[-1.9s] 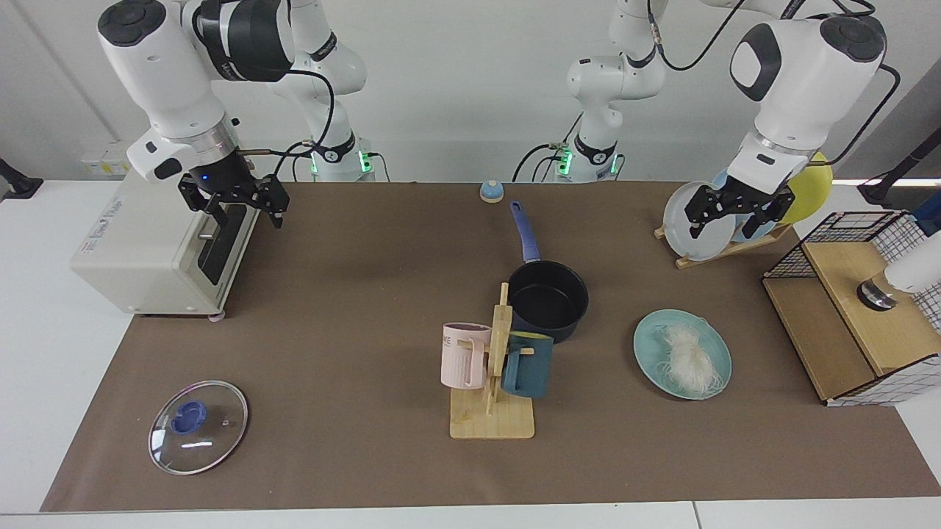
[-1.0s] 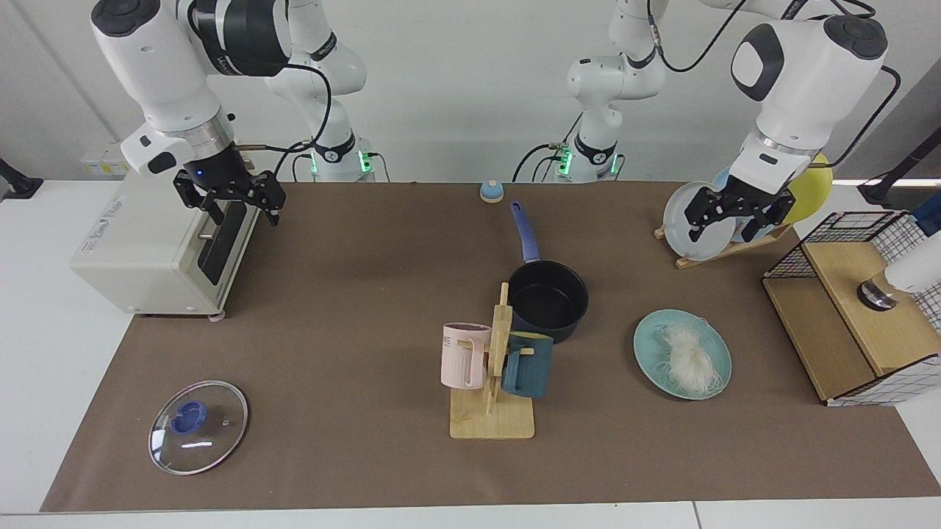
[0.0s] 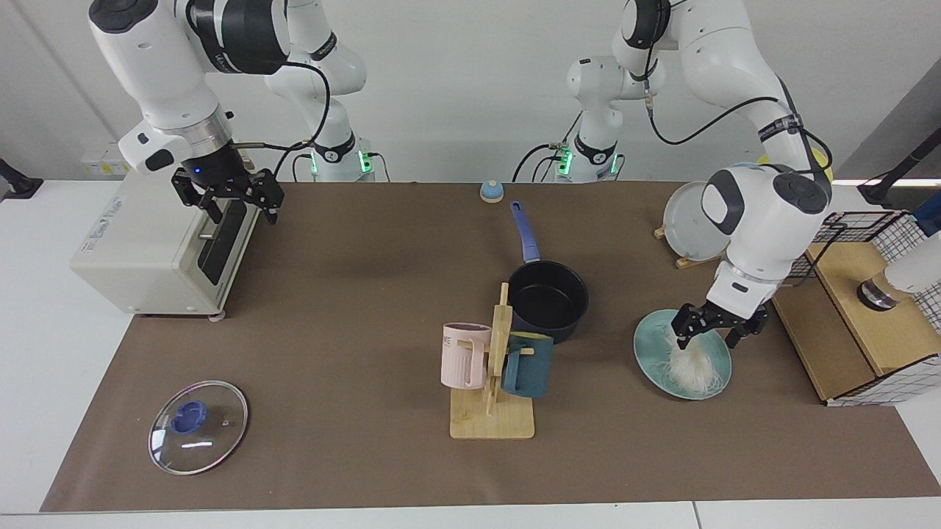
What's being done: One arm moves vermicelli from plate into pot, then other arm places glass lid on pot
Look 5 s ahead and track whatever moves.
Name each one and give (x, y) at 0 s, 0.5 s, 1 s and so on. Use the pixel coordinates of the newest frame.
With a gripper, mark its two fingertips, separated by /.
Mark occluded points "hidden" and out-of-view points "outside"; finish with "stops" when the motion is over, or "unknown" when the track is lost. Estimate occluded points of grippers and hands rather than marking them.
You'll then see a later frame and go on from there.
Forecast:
white vermicelli bundle: (688, 359) (691, 363) (692, 365) (693, 368) (702, 357) (708, 325) (700, 298) (621, 290) (571, 289) (554, 302) (550, 308)
robot's left gripper: (683, 346)/(728, 345) (679, 368)/(721, 366) (664, 364)/(704, 362) (673, 366)/(693, 364) (678, 360)/(696, 359) (692, 316)/(712, 316) (679, 289)/(700, 290) (602, 280)/(622, 280) (554, 281)/(573, 280) (539, 303)/(556, 302) (538, 309)/(555, 307)
robot's right gripper: (222, 220)/(274, 221) (224, 221)/(275, 222) (223, 221)/(275, 222) (218, 223)/(270, 224) (203, 250)/(258, 252) (178, 345)/(233, 346) (155, 390)/(208, 387) (159, 412)/(210, 407) (167, 422)/(216, 418) (174, 428)/(208, 425) (162, 429)/(199, 425)

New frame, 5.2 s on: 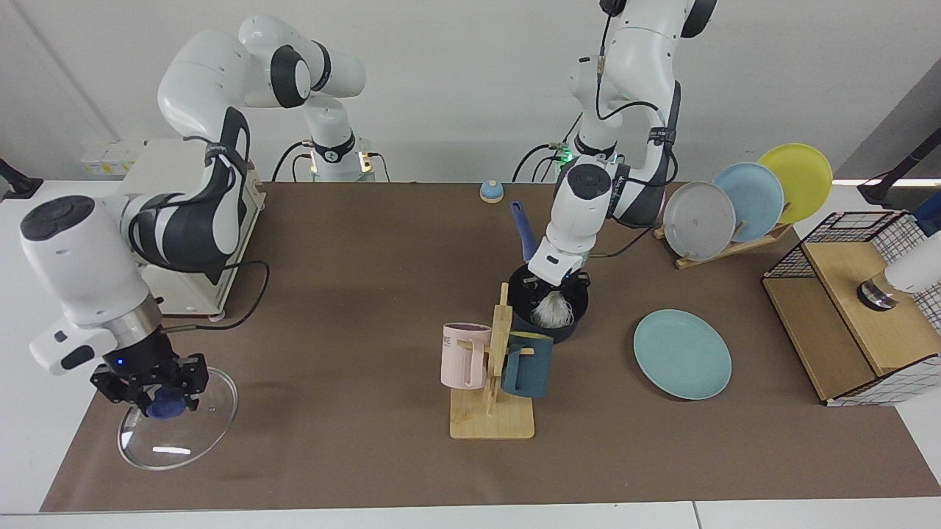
glass lid with blue knob: (178, 417) (185, 298) (273, 245) (415, 240) (503, 261) (544, 296) stops
robot's left gripper: (537, 309)/(557, 307) (550, 295)/(592, 290) (636, 281)/(682, 279) (700, 249)/(749, 249) (701, 216)/(751, 216) stops
robot's right gripper: (154, 414)/(195, 409) (158, 294)/(200, 290) (252, 231)/(287, 232) (413, 225)/(445, 226) (487, 253)/(519, 252) (531, 295)/(560, 291) (538, 294)/(566, 289) stops

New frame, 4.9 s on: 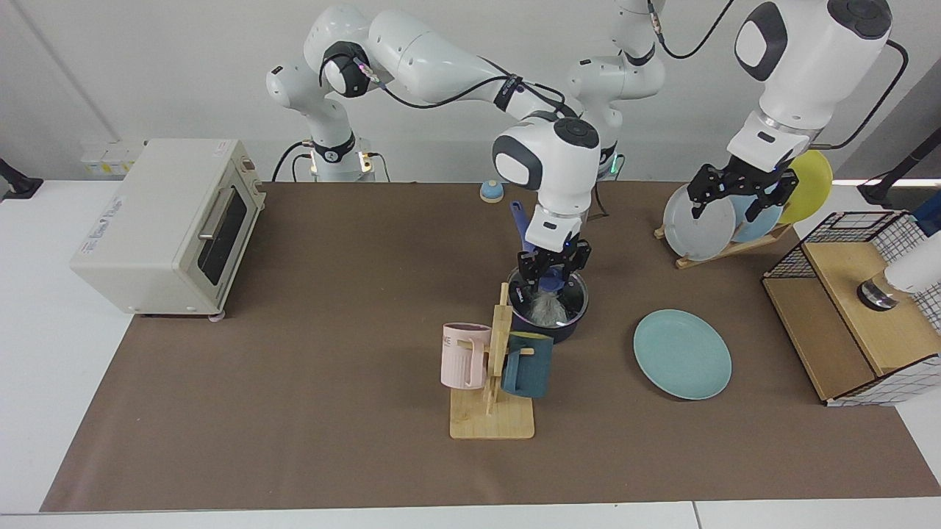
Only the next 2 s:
robot's right gripper: (536, 289)/(562, 284) (526, 284)/(566, 276) (445, 252)/(497, 250) (307, 228)/(358, 235) (236, 224)/(287, 229)

